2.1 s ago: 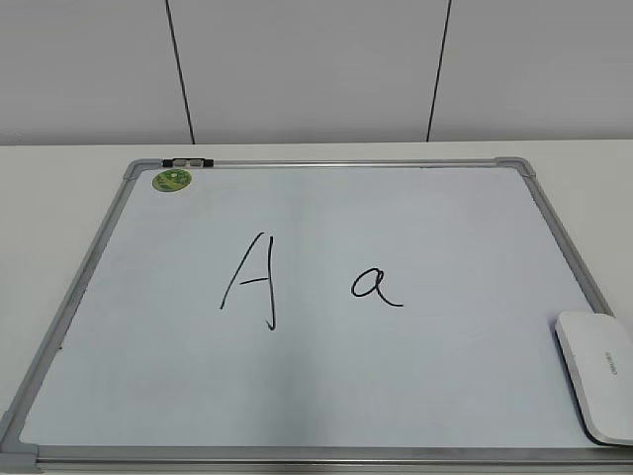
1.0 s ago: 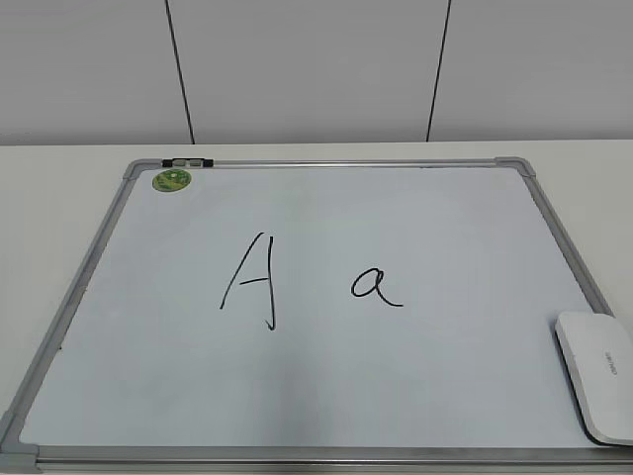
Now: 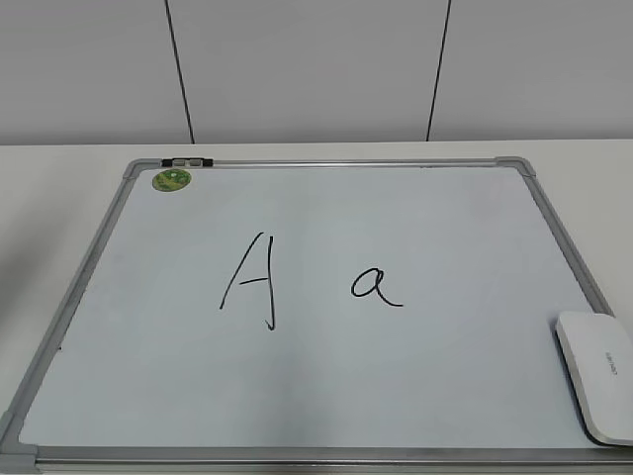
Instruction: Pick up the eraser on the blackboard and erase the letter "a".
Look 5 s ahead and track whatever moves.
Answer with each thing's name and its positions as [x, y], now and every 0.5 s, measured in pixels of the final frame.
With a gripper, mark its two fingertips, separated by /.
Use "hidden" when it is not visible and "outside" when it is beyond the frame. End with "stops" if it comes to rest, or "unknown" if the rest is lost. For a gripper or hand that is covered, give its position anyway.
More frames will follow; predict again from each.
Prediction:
robot's left gripper: outside [17, 178]/[52, 177] [59, 186]/[91, 186] [75, 228]/[104, 228] [82, 250]/[108, 250] [88, 259]/[112, 259] [101, 259]/[105, 259] stops
robot's right gripper: outside outside outside outside outside outside outside outside outside [609, 342]/outside [602, 364]/outside

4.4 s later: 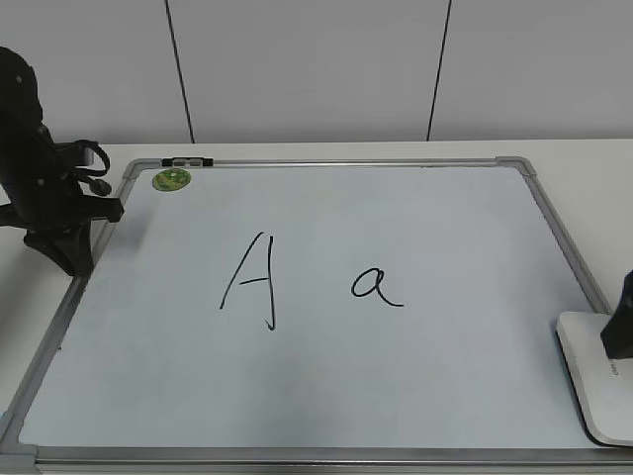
white eraser: [605, 377] [605, 377] [605, 377] [605, 377] [605, 377] [605, 377] [605, 377] [605, 377] [606, 376] [583, 357] [519, 311]
robot's right gripper: [617, 349]/outside [604, 366]/outside [582, 368]/outside [571, 376]/outside [575, 373]/outside [574, 375]/outside [575, 375]/outside [576, 376]/outside [577, 376]/outside [573, 346]/[631, 350] [494, 310]/[547, 307]

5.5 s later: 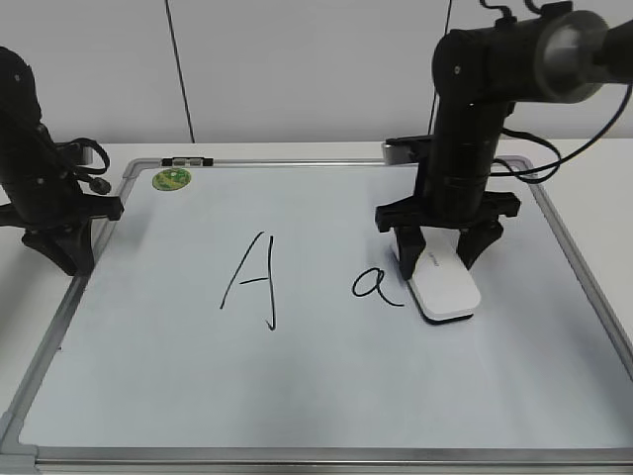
white eraser: [436, 275] [413, 277] [381, 288] [370, 293] [389, 281] [401, 274] [374, 287] [341, 304] [373, 286] [435, 235] [486, 213]
robot's right gripper: [408, 273]/[452, 267] [383, 279]/[425, 273] [348, 292]/[390, 285] [336, 299]/[379, 290] [357, 284]/[399, 281] [381, 270]/[423, 271] [340, 289]/[383, 286] [309, 304]/[353, 299] [344, 285]/[387, 283] [394, 248]/[438, 244] [452, 209]/[499, 198]

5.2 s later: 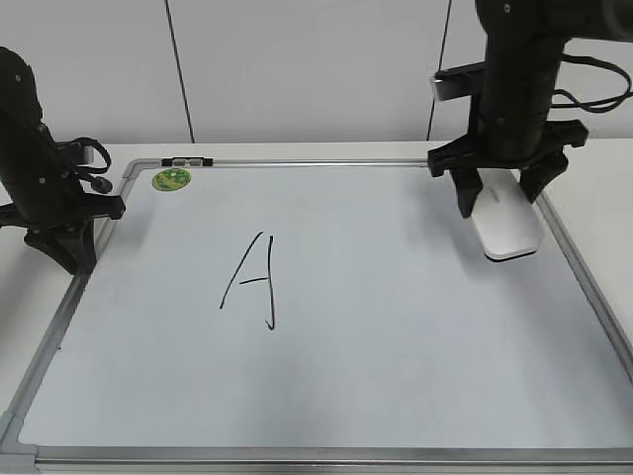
white eraser: [500, 212] [557, 241] [574, 254] [560, 252] [556, 250] [559, 251] [566, 255] [556, 265] stops
robot's left gripper: [105, 257]/[114, 257] [105, 257]/[115, 256] [105, 257]/[115, 256] [105, 257]/[115, 256] [105, 257]/[115, 256] [105, 257]/[115, 256] [105, 257]/[115, 256] [105, 257]/[116, 256] [105, 257]/[116, 256] [93, 250]/[124, 248] [54, 194]/[113, 193]
robot's right gripper: [468, 209]/[516, 199] [529, 238]/[581, 230] [544, 249]/[596, 247] [523, 253]/[570, 253] [530, 247]/[577, 246] [529, 248]/[577, 247] [540, 246]/[587, 248] [530, 261]/[576, 263] [525, 263]/[582, 265] [521, 229]/[579, 232] [536, 179]/[597, 182]

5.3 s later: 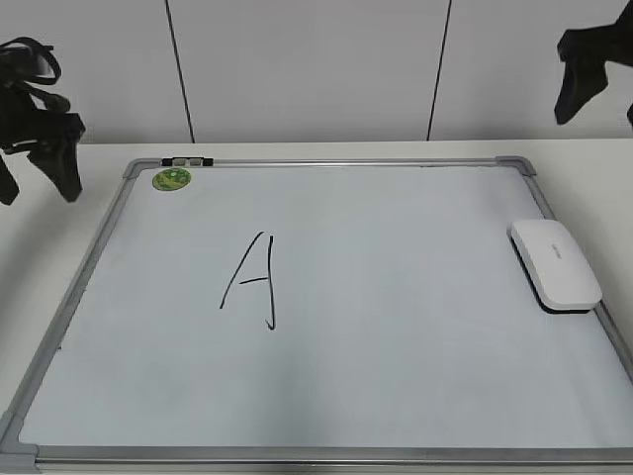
robot's left gripper: [45, 182]/[101, 181] [20, 96]/[80, 103] outside/[21, 108] outside outside outside stops
robot's right gripper: [561, 122]/[624, 126] [579, 79]/outside [621, 145]/outside outside outside outside stops

